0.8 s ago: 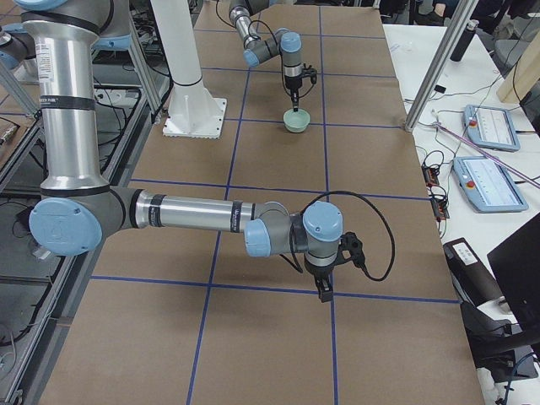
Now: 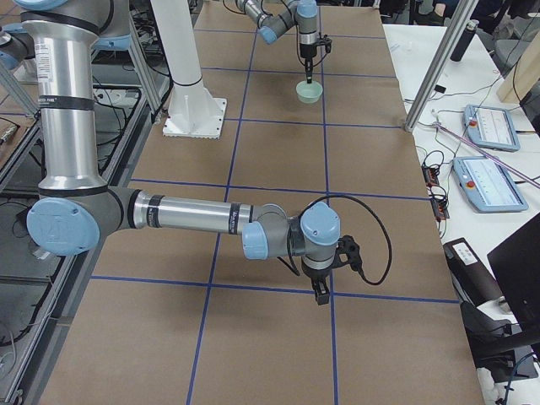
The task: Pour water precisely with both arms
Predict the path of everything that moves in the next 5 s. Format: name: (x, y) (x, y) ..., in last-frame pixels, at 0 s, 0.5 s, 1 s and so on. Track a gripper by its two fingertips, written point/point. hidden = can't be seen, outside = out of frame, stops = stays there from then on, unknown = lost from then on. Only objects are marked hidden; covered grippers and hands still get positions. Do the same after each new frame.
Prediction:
pale green bowl: (309, 92) (310, 68) (310, 52) stops
robot's left gripper: (310, 83)/(310, 83) (314, 57)/(314, 57) (312, 42)/(312, 42) (311, 45)/(311, 45) (311, 47)/(310, 49) (320, 28)/(317, 32) (325, 3)/(321, 9) outside outside outside outside

